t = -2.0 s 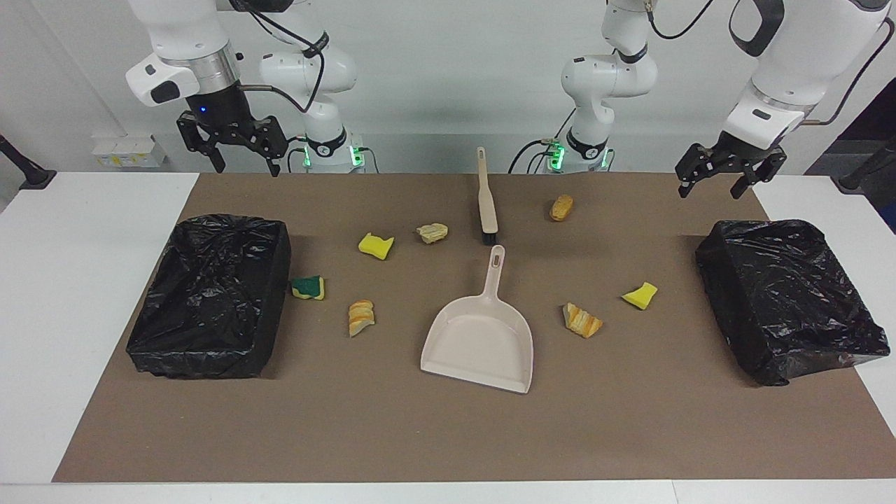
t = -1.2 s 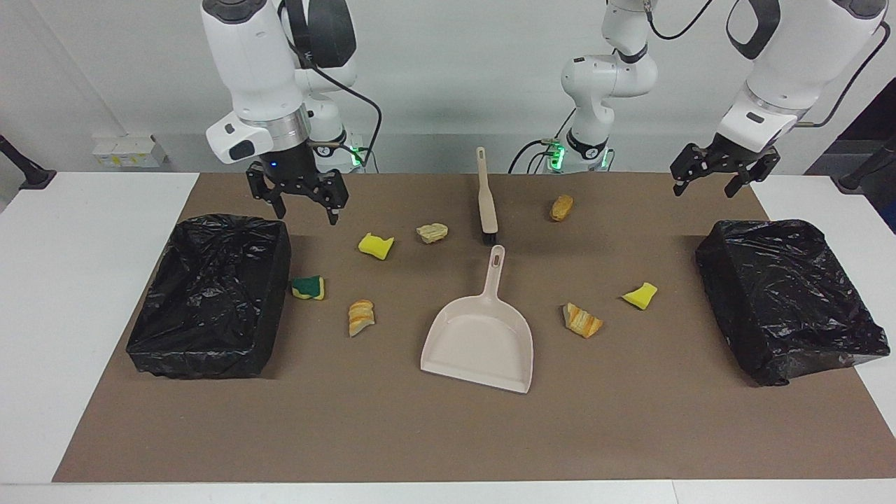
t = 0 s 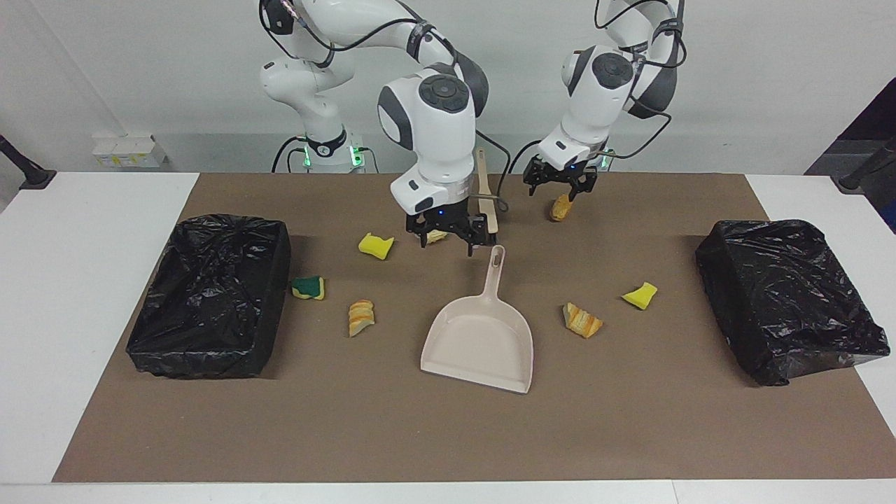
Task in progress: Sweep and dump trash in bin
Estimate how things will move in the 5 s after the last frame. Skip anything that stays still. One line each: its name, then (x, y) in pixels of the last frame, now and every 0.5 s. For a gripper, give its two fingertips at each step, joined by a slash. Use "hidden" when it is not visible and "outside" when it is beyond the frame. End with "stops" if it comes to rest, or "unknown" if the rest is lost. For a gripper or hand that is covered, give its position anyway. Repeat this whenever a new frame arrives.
beige dustpan: (479, 333) (479, 333) (479, 333) (479, 333) (488, 333) (497, 325) (497, 308) (489, 300) (473, 302) (474, 308) (481, 312)
beige hand brush: (486, 200) hidden hidden hidden hidden hidden (482, 202) (493, 207) (533, 219) (612, 242) (643, 261)
robot's left gripper: (534, 195)/(571, 200) (486, 185)/(519, 191) (469, 178)/(501, 183) (468, 177)/(497, 181) (478, 183)/(484, 184) (474, 183)/(490, 185) (475, 185)/(489, 186) (484, 187)/(492, 187) (515, 194)/(523, 193) (594, 223)/(603, 220) (639, 257)/(647, 254)
robot's right gripper: (424, 245)/(466, 253) (475, 256)/(514, 264) (476, 263)/(513, 270) (479, 272)/(497, 276) (483, 275)/(497, 276) (473, 269)/(486, 265) (443, 271)/(450, 262) (427, 287)/(429, 275) (412, 302)/(411, 291) (414, 314)/(413, 302) (427, 320)/(427, 308)

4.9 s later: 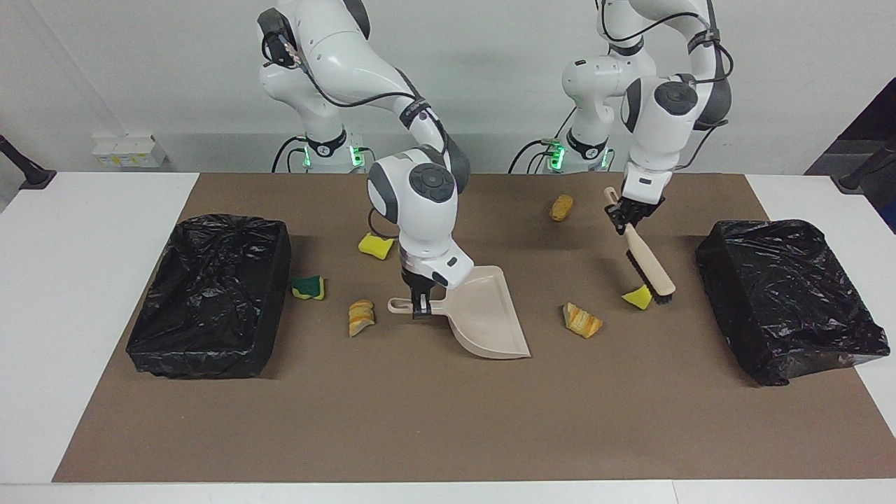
beige dustpan: (477, 311) (490, 315) (490, 315) (490, 316) (491, 317) (492, 315) (492, 300) (491, 283) stops
beige hand brush: (643, 251) (644, 285) (580, 292) (541, 287) (544, 274) (572, 247) (580, 210) (564, 179) (550, 181) (547, 196) (543, 217)
striped croissant piece: (582, 321) (582, 321) (548, 315) (511, 300) (494, 294) (496, 291) (491, 277) (488, 258) (488, 256) (488, 260) (486, 263)
yellow sponge piece: (640, 295) (637, 308) (575, 322) (532, 317) (518, 312) (525, 306) (520, 289) (515, 270) stops
small brown bread roll: (561, 207) (561, 207) (561, 207) hidden hidden hidden (561, 207) (561, 208) (553, 217) (545, 227) (527, 238)
robot's left gripper: (640, 248)/(648, 245) (622, 268)/(630, 266) (567, 272)/(576, 271) (507, 265)/(517, 265) (525, 262)/(533, 260) (550, 234)/(557, 228) (556, 202)/(560, 193) (540, 173)/(544, 165) (523, 169)/(528, 163) (527, 194)/(534, 190) (512, 211)/(520, 209)
robot's right gripper: (425, 321)/(425, 309) (431, 313)/(431, 301) (432, 312)/(432, 300) (432, 313)/(432, 300) (432, 317)/(432, 304) (434, 314)/(434, 302) (433, 309)/(431, 297) (434, 293)/(431, 282) (440, 291)/(436, 280) (438, 297)/(434, 286) (435, 298)/(432, 288)

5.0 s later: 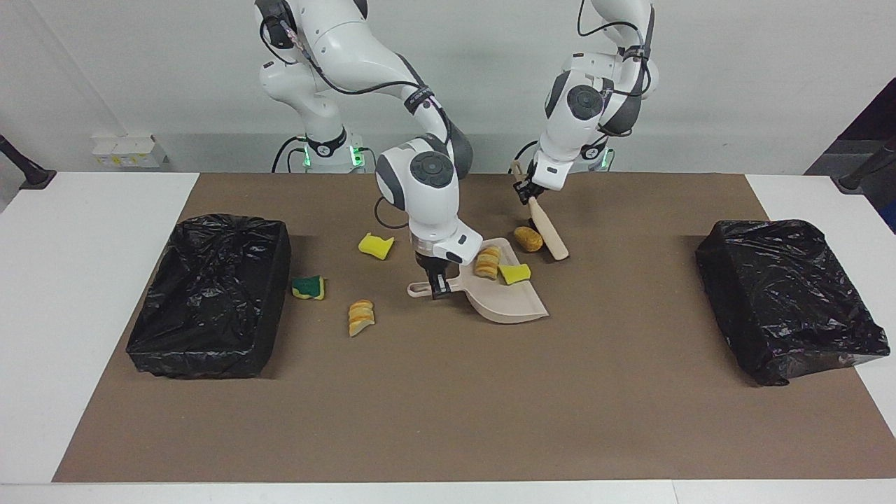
beige dustpan: (493, 286) (489, 287) (489, 288) (456, 284) (399, 277) (317, 268) (232, 267) (183, 269) (182, 271) (168, 262) (167, 255)
beige hand brush: (543, 217) (516, 236) (506, 257) (563, 260) (582, 252) (539, 231) (510, 210) stops
striped croissant piece: (486, 263) (480, 266) (476, 291) (444, 289) (386, 282) (305, 272) (220, 267) (172, 268) (219, 283) (231, 290) (231, 290)
yellow sponge piece: (514, 273) (506, 279) (500, 302) (476, 306) (422, 304) (335, 296) (241, 295) (190, 298) (216, 316) (220, 328) (220, 328)
small brown bread roll: (526, 238) (500, 255) (489, 274) (460, 269) (409, 261) (332, 251) (250, 251) (208, 254) (245, 268) (259, 273) (259, 273)
robot's left gripper: (512, 211)/(520, 209) (486, 229)/(494, 228) (494, 244)/(501, 242) (557, 242)/(566, 239) (568, 232)/(577, 230) (510, 199)/(519, 198) (493, 187)/(502, 186) (490, 186)/(499, 185) (496, 191)/(505, 191) (500, 200)/(531, 196) (555, 230)/(589, 226)
robot's right gripper: (435, 298)/(432, 288) (434, 300)/(431, 289) (426, 303)/(424, 292) (411, 305)/(409, 293) (319, 281)/(319, 268) (215, 270)/(219, 257) (128, 255)/(136, 243) (90, 252)/(98, 239) (110, 243)/(118, 231) (98, 219)/(106, 206) (97, 204)/(106, 191)

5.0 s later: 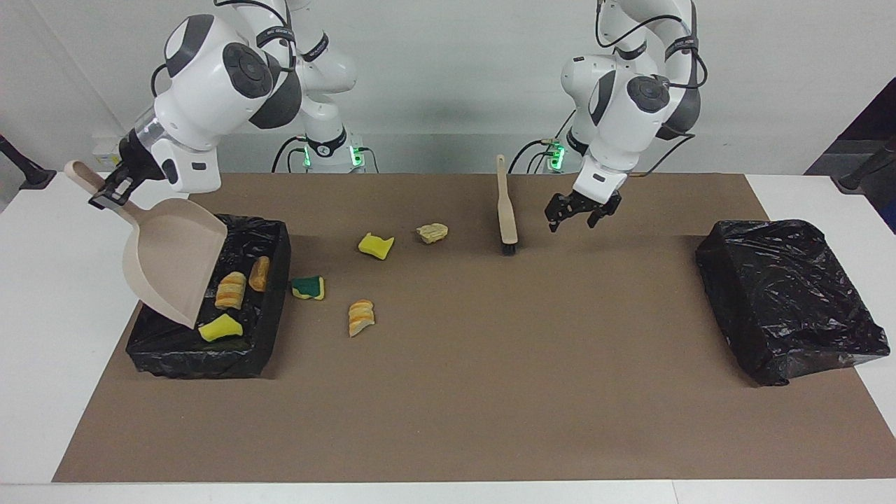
beige dustpan: (167, 255) (214, 279) (295, 310) (399, 329) (433, 326) (493, 331) (526, 324) stops
robot's left gripper: (555, 230)/(589, 226) (613, 254)/(653, 252) (666, 236)/(713, 235) (670, 231)/(718, 232) (677, 228)/(726, 228) (677, 219)/(727, 219) (675, 219)/(724, 220) (676, 222)/(725, 223) (677, 229)/(726, 231) (668, 255)/(716, 258) (589, 290)/(632, 293)
robot's right gripper: (97, 204)/(106, 191) (155, 230)/(167, 219) (261, 255)/(275, 248) (360, 259)/(375, 255) (444, 258)/(459, 257) (502, 265)/(516, 266) (512, 261)/(526, 261) (516, 264)/(529, 264) (512, 266)/(530, 266) (481, 274)/(502, 275) (361, 256)/(410, 258)

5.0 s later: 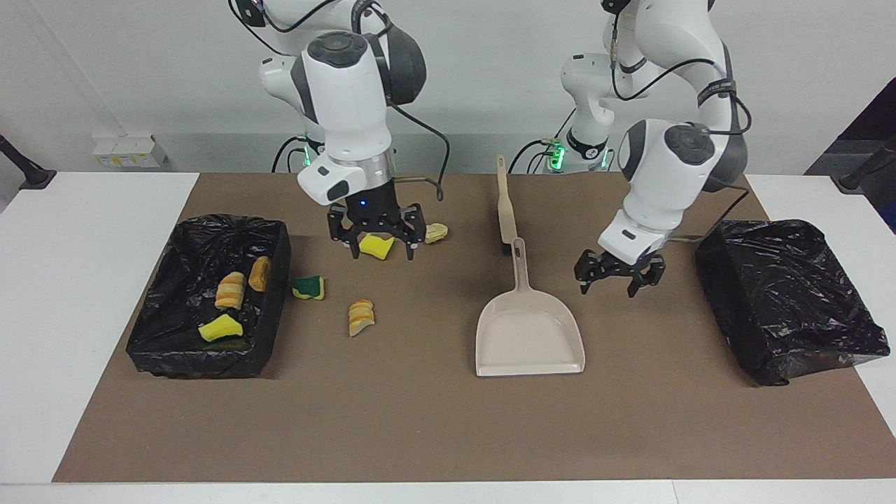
beige dustpan: (529, 326) (529, 326) (529, 326) (531, 327) (563, 341) (604, 359) (617, 356) (616, 330) (613, 310) (603, 298) (596, 291)
robot's left gripper: (589, 290)/(632, 293) (513, 282)/(551, 283) (503, 271)/(535, 271) (513, 272)/(525, 272) (547, 284)/(560, 284) (617, 298)/(632, 302) (647, 294)/(660, 302) (676, 290)/(685, 301) (672, 288)/(677, 299) (662, 281)/(665, 292) (658, 279)/(661, 290)
robot's right gripper: (361, 256)/(410, 258) (284, 207)/(333, 215) (250, 174)/(299, 184) (241, 170)/(292, 178) (244, 169)/(294, 177) (316, 162)/(366, 167) (425, 150)/(467, 156) (469, 149)/(506, 154) (488, 163)/(521, 167) (486, 173)/(516, 177) (489, 177)/(507, 179)

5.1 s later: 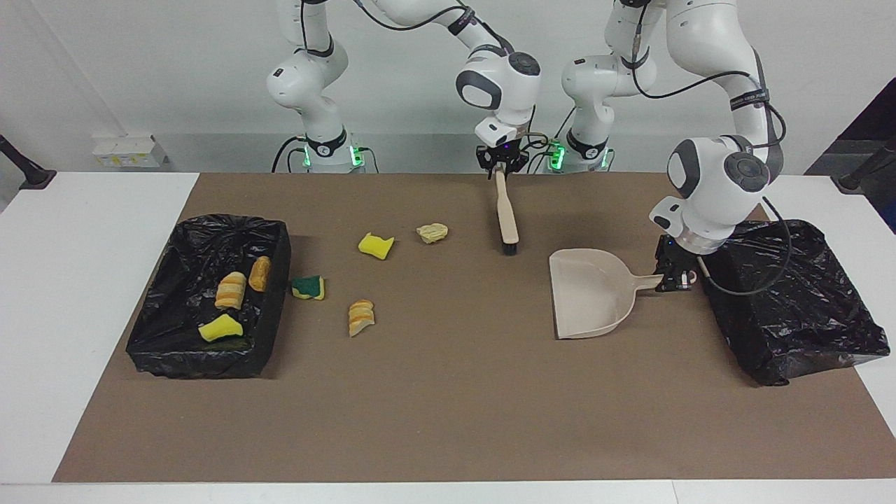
beige dustpan: (595, 291) (595, 291) (590, 291) (547, 268) (502, 245) (493, 239) stops
beige hand brush: (505, 210) (494, 213) (479, 210) (405, 229) (329, 249) (316, 253) (305, 257) (331, 254) (369, 250) (387, 238) (388, 233)
green and yellow sponge piece: (308, 287) (308, 287) (308, 287) (308, 287) (308, 287) (308, 287) (308, 287) (325, 282) (360, 277) (391, 279) (399, 280)
robot's left gripper: (658, 279)/(661, 290) (657, 279)/(660, 290) (622, 275)/(625, 286) (575, 252)/(577, 262) (550, 229)/(553, 239) (537, 216)/(541, 225) stops
robot's right gripper: (490, 178)/(505, 180) (494, 182)/(503, 183) (440, 167)/(449, 170) (373, 188)/(382, 192) (325, 212)/(335, 216) (308, 216)/(318, 220) (299, 222)/(308, 225) (338, 219)/(347, 221) (387, 213)/(397, 215) (390, 202)/(401, 204) (377, 193)/(387, 196)

